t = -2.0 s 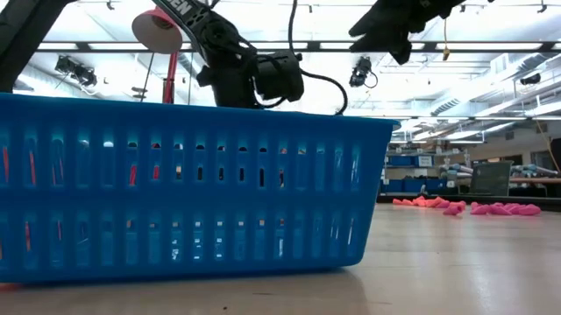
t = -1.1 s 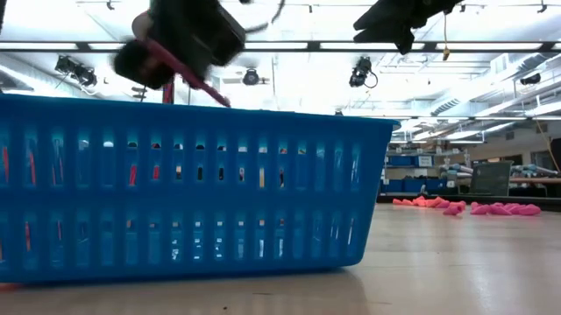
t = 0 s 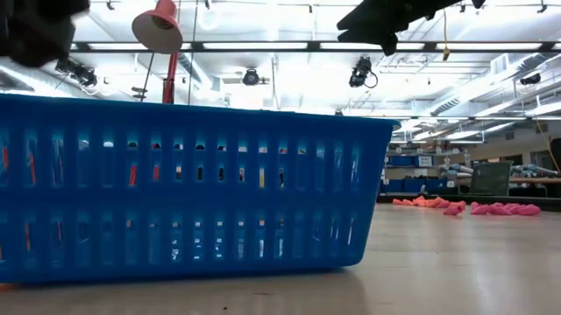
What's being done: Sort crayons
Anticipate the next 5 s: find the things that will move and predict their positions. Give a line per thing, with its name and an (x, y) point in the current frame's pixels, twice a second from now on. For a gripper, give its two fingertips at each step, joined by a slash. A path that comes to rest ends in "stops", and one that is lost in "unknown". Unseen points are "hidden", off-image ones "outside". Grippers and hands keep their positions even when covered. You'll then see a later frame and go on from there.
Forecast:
pink crayon: hidden hidden hidden hidden hidden hidden hidden (207, 101) (45, 87) hidden hidden
robot's left gripper: outside outside (188, 117)/(206, 104) (264, 164)/(269, 162) (272, 197)/(276, 198) (267, 214)/(269, 215) (254, 208)/(255, 208) (230, 125)/(233, 123) (42, 80)/(48, 75) outside outside
robot's right gripper: (337, 29)/(338, 40) (338, 31)/(340, 42) (338, 32)/(340, 42) (340, 41)/(343, 51) (341, 39)/(343, 50) (341, 36)/(343, 47) (341, 36)/(343, 48) (341, 35)/(343, 46) (340, 32)/(341, 43) stops

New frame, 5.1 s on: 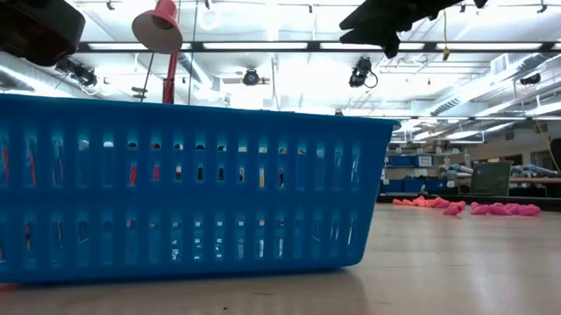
robot's left gripper: outside outside/(8, 16) (148, 77)/(156, 54) (128, 92)/(134, 82) (112, 72)/(117, 64) (105, 75)/(110, 69) (118, 71)/(125, 62) (132, 63)/(143, 50) stops
robot's right gripper: (340, 29)/(341, 41) (334, 44)/(335, 55) (332, 91)/(327, 104) (332, 114)/(324, 127) (325, 132)/(315, 145) (319, 163)/(308, 170) (316, 186)/(306, 189) (301, 185)/(291, 186) (300, 201)/(292, 200) (311, 215)/(302, 210) (315, 217)/(307, 214)

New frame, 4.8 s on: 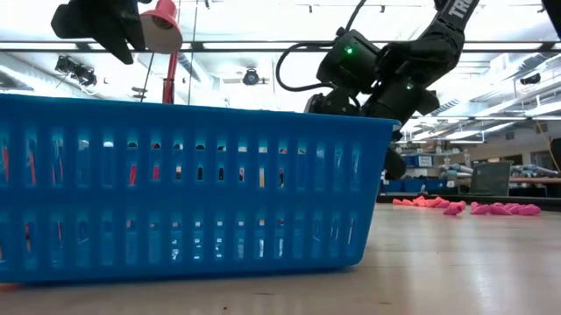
gray crayon: hidden hidden hidden hidden hidden (255, 93) (251, 81) (240, 43) (240, 25) stops
robot's left gripper: (131, 63)/(142, 51) (130, 63)/(140, 49) (131, 62)/(141, 48) (144, 62)/(153, 50) (204, 40)/(211, 28) (202, 67)/(204, 63) (192, 104)/(195, 96) (220, 65)/(225, 51) (226, 31)/(230, 15) (239, 29)/(243, 13) (244, 27)/(246, 19)
robot's right gripper: (309, 215)/(302, 210) (324, 222)/(318, 221) (324, 220)/(324, 220) (324, 194)/(324, 195) (295, 127)/(294, 128) (277, 105)/(277, 106) (267, 86)/(267, 87) (250, 45)/(250, 46) (250, 30)/(250, 32) stops

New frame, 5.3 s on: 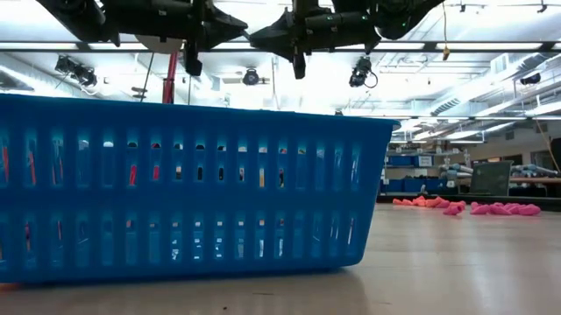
gray crayon: (241, 31) (222, 74) hidden hidden hidden hidden hidden hidden hidden hidden hidden
robot's left gripper: (245, 28)/(246, 25) (229, 77)/(230, 74) (166, 149)/(169, 146) (142, 179)/(153, 173) (171, 159)/(184, 149) (201, 120)/(213, 107) (225, 69)/(236, 48) (226, 72)/(236, 52) stops
robot's right gripper: (252, 39)/(252, 42) (268, 81)/(272, 93) (276, 96)/(281, 107) (276, 96)/(280, 106) (279, 97)/(280, 107) (298, 124)/(295, 132) (306, 133)/(296, 139) (300, 184)/(291, 185) (303, 226)/(296, 222) (304, 227)/(301, 225) (315, 216)/(314, 216)

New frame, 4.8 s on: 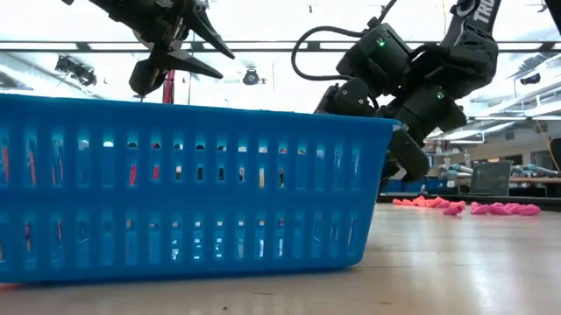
orange-brown crayon: hidden hidden hidden (293, 45) (294, 12) (293, 5) (289, 9) (288, 9) (276, 10) (212, 23) (149, 35)
robot's left gripper: (224, 75)/(234, 56) (227, 72)/(237, 54) (248, 79)/(259, 59) (266, 36)/(274, 15) (269, 14)/outside (270, 10)/outside (272, 8)/outside (274, 4)/outside outside (277, 3)/(277, 0) (223, 23)/(224, 20)
robot's right gripper: (310, 227)/(310, 226) (316, 193)/(315, 193) (305, 123)/(305, 124) (299, 49)/(300, 50) (298, 16)/(298, 18) (298, 6)/(297, 8) (296, 13)/(296, 15) (294, 12)/(294, 14) (294, 12)/(294, 15) (297, 32)/(296, 45) (334, 90)/(332, 106)

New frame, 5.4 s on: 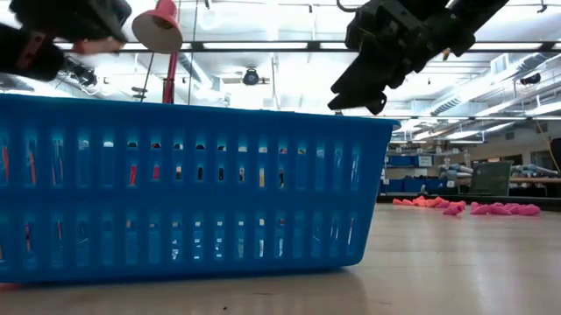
orange-brown crayon: (98, 45) (184, 73) (254, 141) (273, 192) (273, 192) (269, 200) (262, 212) (256, 225) (266, 235) stops
robot's left gripper: (120, 46)/(123, 41) (190, 62)/(194, 56) (238, 125)/(251, 106) (238, 104)/(256, 71) (251, 107)/(271, 78) (223, 184)/(239, 169) (243, 197)/(260, 193) (272, 214)/(291, 211) (265, 213)/(266, 212) (274, 82)/(276, 80) (232, 80)/(233, 79)
robot's right gripper: (332, 91)/(330, 106) (339, 104)/(337, 116) (351, 102)/(344, 116) (365, 108)/(350, 121) (360, 120)/(348, 130) (358, 116)/(346, 127) (350, 107)/(340, 119) (347, 106)/(338, 119) (348, 106)/(339, 119) (359, 157)/(342, 164) (352, 204)/(329, 202)

